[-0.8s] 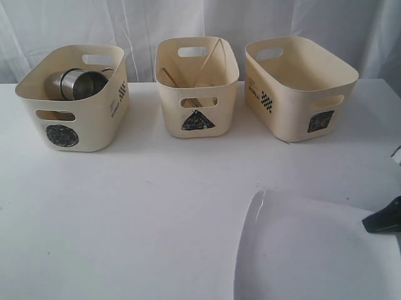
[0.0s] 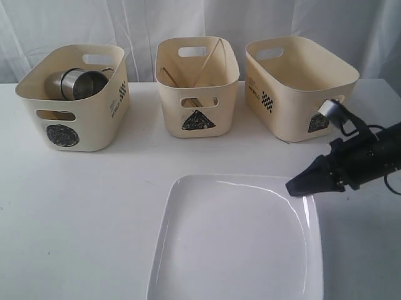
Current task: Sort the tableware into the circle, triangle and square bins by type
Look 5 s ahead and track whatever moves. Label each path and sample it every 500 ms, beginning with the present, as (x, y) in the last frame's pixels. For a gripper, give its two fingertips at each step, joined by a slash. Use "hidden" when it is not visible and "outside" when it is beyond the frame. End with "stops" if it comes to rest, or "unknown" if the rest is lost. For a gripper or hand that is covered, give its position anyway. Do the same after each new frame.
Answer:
white square plate: (238, 249) (232, 195) (227, 106) (287, 2) (322, 2) (323, 37) (320, 54) (311, 61) stops
robot's right gripper: (288, 191)/(289, 191) (289, 139)/(290, 140) (297, 60)/(299, 61) outside outside (375, 1)/(377, 1) (367, 22)/(369, 22) (346, 36)/(360, 34) outside outside outside

